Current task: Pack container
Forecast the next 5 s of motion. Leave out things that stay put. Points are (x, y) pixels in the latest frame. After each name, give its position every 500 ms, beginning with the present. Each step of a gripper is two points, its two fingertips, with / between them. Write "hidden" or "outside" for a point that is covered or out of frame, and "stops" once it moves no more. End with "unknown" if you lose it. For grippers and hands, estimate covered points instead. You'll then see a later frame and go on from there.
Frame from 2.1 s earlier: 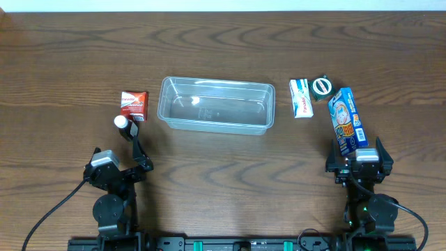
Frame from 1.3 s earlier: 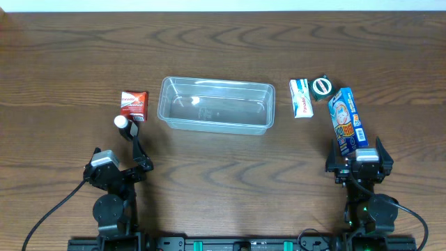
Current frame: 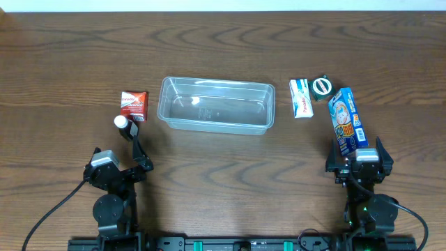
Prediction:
blue KoolFever box: (348, 121) (348, 121) (348, 121) (348, 121) (348, 121) (348, 121) (348, 121) (348, 121) (348, 121) (348, 121) (336, 78)
robot's right gripper: (334, 140)/(375, 138) (336, 136)/(379, 134) (355, 118)/(402, 118) (367, 89)/(406, 88) (350, 93)/(384, 89) (337, 108)/(366, 104) (342, 116)/(367, 112) (342, 118)/(356, 116) (344, 117)/(355, 115) (348, 116)/(352, 116) (342, 75)/(342, 75)

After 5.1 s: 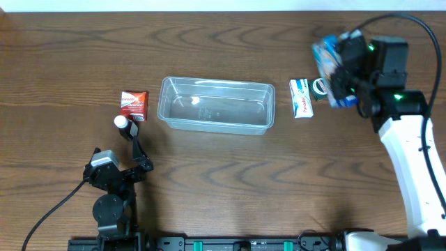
blue KoolFever box: (334, 71) (250, 70) (247, 84) (243, 98) (244, 108) (253, 113) (250, 110) (248, 113) (248, 116) stops
clear plastic container: (216, 105) (216, 105) (216, 105) (217, 105) (220, 106) (229, 109) stops
robot's right gripper: (334, 66)/(335, 66) (248, 69)/(250, 66) (229, 87)/(230, 84) (237, 105)/(238, 101) (242, 109)/(242, 107) (250, 114)/(251, 112) (249, 105)/(250, 103) (245, 111)/(246, 108) (246, 115)/(246, 112) (246, 121)/(246, 117) (245, 125)/(246, 114)

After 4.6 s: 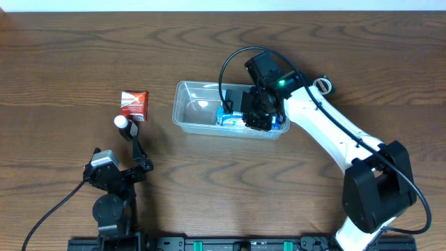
blue KoolFever box: (248, 118) (246, 119) (245, 120) (247, 119) (250, 119) (252, 119) (253, 115) (255, 117) (254, 120) (253, 122) (251, 127)
robot's right gripper: (246, 121)/(246, 116) (245, 124)/(246, 115) (245, 122)/(246, 115) (247, 119)/(248, 114) (251, 120)/(251, 115) (252, 118)/(253, 114) (253, 111)/(254, 106) (256, 117)/(257, 113) (253, 122)/(253, 118) (254, 123)/(254, 121) (252, 125)/(252, 123)

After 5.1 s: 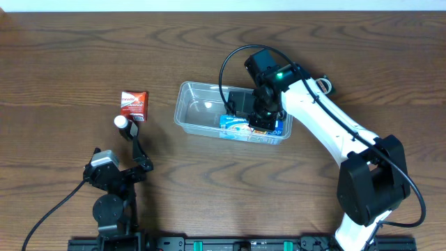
robot's right gripper: (252, 124)/(252, 122) (253, 123)/(257, 105) (247, 112)/(252, 94) (257, 87)/(257, 87) (268, 89)/(268, 89) (252, 52)/(252, 52) (203, 66)/(203, 66) (200, 70)/(200, 70) (198, 75)/(198, 75) (197, 81)/(197, 81) (197, 82)/(197, 82)

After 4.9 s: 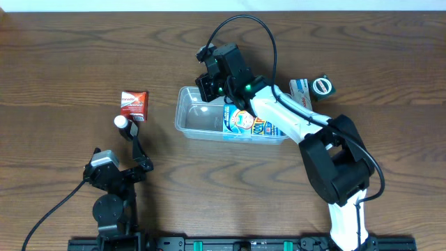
robot's right gripper: (197, 82)/(197, 82) (244, 56)/(245, 56) (313, 79)/(329, 79) (311, 95)/(311, 95) (296, 104)/(296, 104) (296, 100)/(296, 100) (296, 101)/(296, 101) (293, 93)/(293, 93) (307, 82)/(307, 82) (308, 81)/(327, 78) (299, 87)/(317, 84)

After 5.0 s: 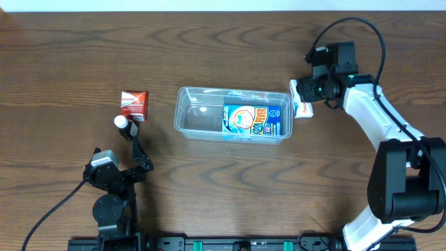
white and blue Panadol box: (301, 98) (301, 98) (301, 98) (302, 98) (301, 95) (292, 84) (271, 99) (254, 120) stops
robot's right gripper: (299, 87)/(317, 84) (299, 91)/(317, 89) (294, 97)/(311, 97) (295, 97)/(309, 97) (298, 96)/(310, 95) (299, 72)/(310, 66) (255, 108)/(261, 94) (253, 111)/(259, 95) (245, 113)/(247, 108) (223, 115)/(223, 115) (223, 117)/(223, 117)

